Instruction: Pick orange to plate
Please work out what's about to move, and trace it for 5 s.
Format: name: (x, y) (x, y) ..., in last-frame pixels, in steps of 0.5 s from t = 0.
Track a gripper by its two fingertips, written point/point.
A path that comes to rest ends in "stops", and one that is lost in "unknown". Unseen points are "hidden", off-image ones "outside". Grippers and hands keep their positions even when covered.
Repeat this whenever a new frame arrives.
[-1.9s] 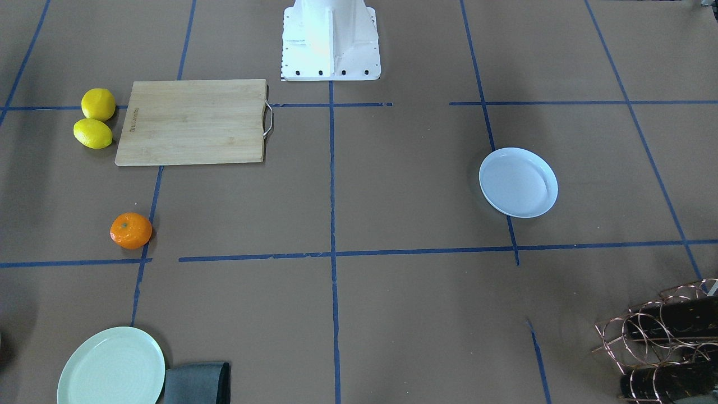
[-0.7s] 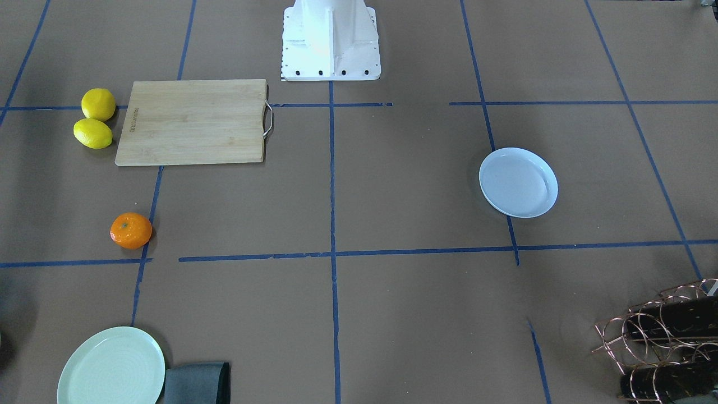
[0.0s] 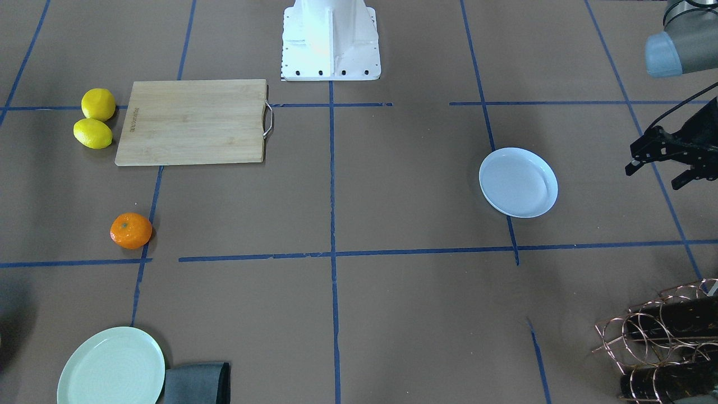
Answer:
pale blue plate: (518, 182) (518, 182) (518, 182) (518, 182) (505, 183) (445, 188) (385, 192) (353, 196) (340, 200) (330, 202) (330, 202)
robot's left gripper: (673, 186)/(630, 173) (614, 180)/(579, 172) (577, 178)/(548, 174) (563, 180)/(546, 179) (548, 178)/(547, 178) (502, 177)/(501, 176) (406, 193)/(405, 193) (372, 199)/(371, 199) (387, 202)/(365, 200) (456, 193)/(416, 184) (619, 191)/(570, 175)

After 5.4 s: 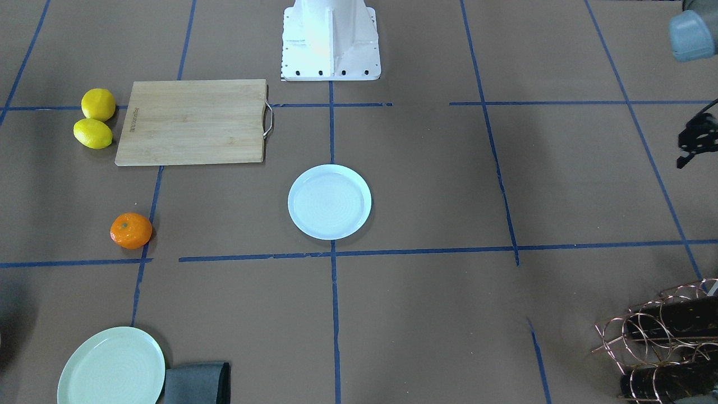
orange: (131, 231) (131, 231) (131, 231) (131, 231) (131, 231) (132, 231) (138, 231) (145, 231) (161, 229) (235, 216) (310, 202)
robot's left gripper: outside/(700, 158) outside outside stops
robot's right gripper: outside outside (12, 178)/outside (115, 204)/(66, 215) (155, 231)/(110, 240) (159, 229)/(117, 238) (160, 229)/(118, 236) (170, 229)/(137, 237) (237, 221)/(203, 225) (319, 211)/(287, 211) (342, 203)/(311, 203)

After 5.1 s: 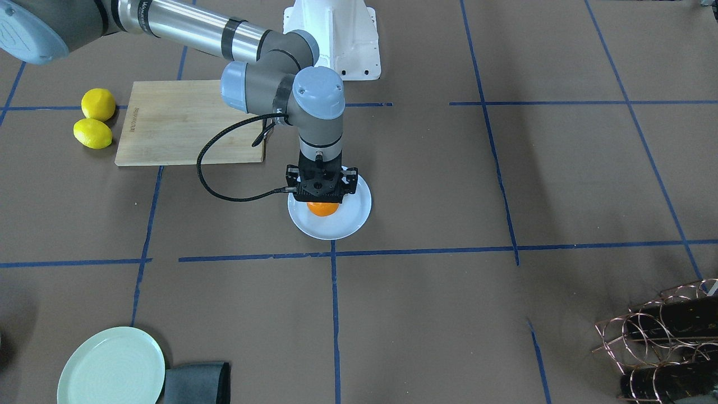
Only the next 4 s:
robot's right gripper: (342, 203)/(312, 202) (344, 204)/(313, 202) (353, 202)/(315, 201) (299, 211)/(255, 213) (114, 216)/(59, 231) outside outside outside outside

